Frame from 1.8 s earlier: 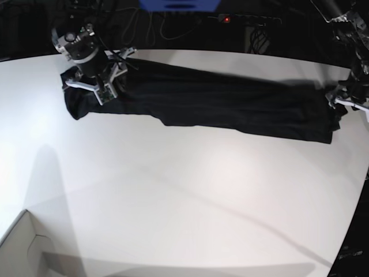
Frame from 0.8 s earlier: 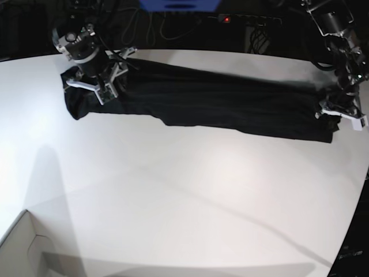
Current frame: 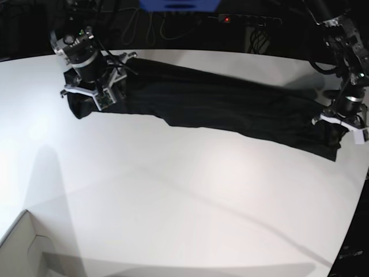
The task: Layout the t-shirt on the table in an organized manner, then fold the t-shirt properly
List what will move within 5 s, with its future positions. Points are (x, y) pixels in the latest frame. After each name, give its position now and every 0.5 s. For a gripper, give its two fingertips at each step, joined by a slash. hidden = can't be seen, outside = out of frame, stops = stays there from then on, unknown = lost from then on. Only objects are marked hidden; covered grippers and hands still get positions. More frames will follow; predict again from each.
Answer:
black t-shirt: (199, 104) (182, 99) (171, 98) (168, 98) (167, 95) stops
robot's left gripper: (331, 141)/(329, 141) (290, 144)/(287, 144) (194, 131)/(192, 130) (189, 116)/(186, 114) (167, 108)/(163, 105) (173, 120)/(153, 97) (202, 122)/(180, 106) (165, 89)/(151, 65) (189, 119)/(170, 95) (264, 131)/(240, 116) (310, 123)/(286, 118)
robot's right gripper: (119, 95)/(104, 103) (85, 113)/(70, 117) (86, 113)/(70, 117) (86, 113)/(70, 117) (86, 113)/(70, 117) (86, 110)/(71, 114) (86, 110)/(71, 114) (74, 107)/(59, 111) (61, 94)/(41, 96) (76, 85)/(57, 87) (70, 91)/(68, 91)

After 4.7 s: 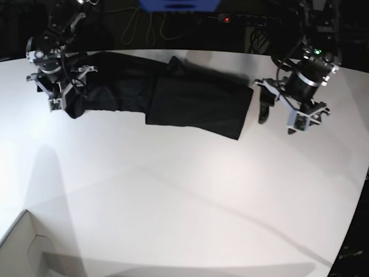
black t-shirt: (165, 94) (164, 95) (159, 97) (163, 97) (176, 98) (187, 98) (193, 99) (196, 102) (196, 106) (195, 109) (199, 108)
robot's left gripper: (284, 129)/(259, 119) (317, 118)/(293, 114) (315, 116)/(292, 113) (314, 117)/(291, 114) (283, 120)/(260, 115) (265, 120)/(243, 114) (266, 120)/(243, 113) (265, 119)/(243, 112) (265, 117)/(243, 111) (266, 118)/(243, 111) (269, 123)/(246, 116)
robot's right gripper: (78, 86)/(59, 88) (68, 95)/(67, 95) (55, 103)/(54, 103) (77, 104)/(76, 104) (115, 109)/(113, 110) (151, 119)/(150, 119) (170, 124)/(169, 125) (197, 136)/(197, 136) (227, 145)/(227, 145) (237, 149)/(237, 150) (245, 139)/(244, 140)

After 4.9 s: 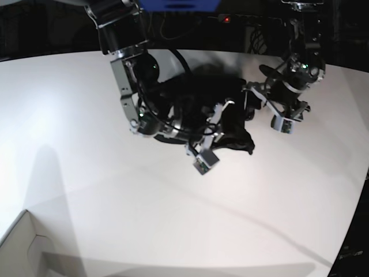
black t-shirt: (199, 108) (197, 107) (194, 106) stops
robot's left gripper: (268, 122)/(246, 115) (289, 108)/(267, 101) (306, 108)/(283, 103) (307, 114)/(284, 109) (307, 113)/(284, 108) (307, 114)/(284, 108) (302, 112)/(279, 108) (267, 113)/(245, 105) stops
robot's right gripper: (246, 141)/(245, 142) (245, 130)/(240, 135) (219, 138)/(204, 150) (192, 104)/(178, 121) (210, 102)/(196, 119) (214, 93)/(201, 110) (207, 98)/(207, 98) (235, 99)/(234, 100) (236, 107)/(235, 108) (218, 94)/(205, 119) (213, 92)/(202, 114)

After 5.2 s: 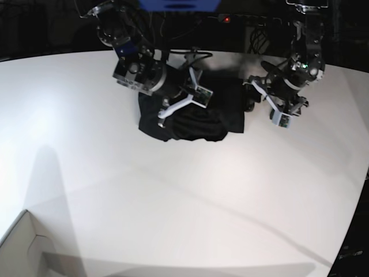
black t-shirt: (192, 106) (193, 107) (204, 105) (210, 104) (208, 105) stops
robot's left gripper: (268, 114)/(246, 106) (268, 114)/(246, 107) (269, 115)/(247, 107) (269, 116)/(248, 108) (305, 110)/(283, 107) (328, 115)/(306, 114) (328, 142)/(305, 143) (263, 147)/(241, 145) (271, 118)/(251, 118) (277, 125)/(256, 124) (269, 116)/(248, 115)
robot's right gripper: (209, 94)/(203, 106) (209, 109)/(208, 111) (246, 106)/(245, 108) (256, 101)/(256, 102) (253, 100)/(252, 101) (247, 84)/(242, 98) (218, 116)/(203, 138) (175, 122)/(157, 139) (166, 122)/(148, 138) (166, 122)/(148, 138) (166, 125)/(147, 142)

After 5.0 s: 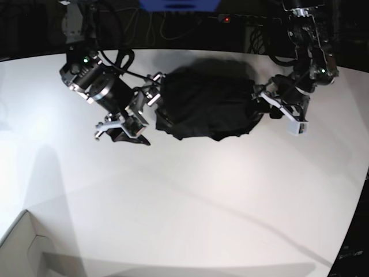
black t-shirt: (206, 104) (203, 104) (183, 104) (162, 104) (145, 102) (144, 100) (147, 109) stops
robot's left gripper: (269, 115)/(248, 114) (252, 109)/(232, 109) (236, 106)/(230, 107) (203, 142)/(199, 138) (153, 137)/(153, 130) (143, 130)/(145, 124) (152, 158)/(153, 128) (159, 181)/(158, 148) (233, 215)/(213, 188) (334, 138)/(306, 125) (332, 96)/(325, 94)
robot's right gripper: (166, 125)/(147, 141) (167, 120)/(148, 136) (157, 124)/(137, 139) (96, 132)/(75, 140) (81, 111)/(60, 117) (74, 98)/(53, 103) (75, 99)/(54, 103) (77, 98)/(56, 102) (80, 97)/(59, 100) (107, 115)/(106, 115) (159, 91)/(159, 91)

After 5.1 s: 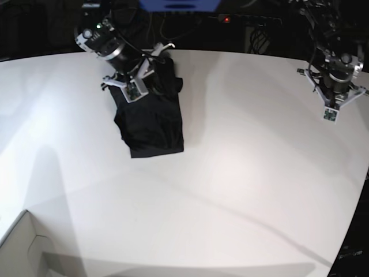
robot's left gripper: (327, 97)/(327, 96) (322, 94)/(322, 94) (299, 81)/(298, 81) (285, 78)/(285, 78) (286, 78)/(286, 78) (265, 76)/(265, 76) (263, 63)/(263, 62) (272, 65)/(272, 65) (263, 37)/(263, 37) (256, 24)/(256, 24) (265, 7)/(264, 7)
robot's right gripper: (160, 91)/(159, 92) (162, 92)/(161, 92) (110, 99)/(109, 99) (113, 89)/(112, 89) (123, 83)/(122, 84) (97, 86)/(96, 87) (82, 81)/(81, 82) (82, 82)/(82, 82) stops

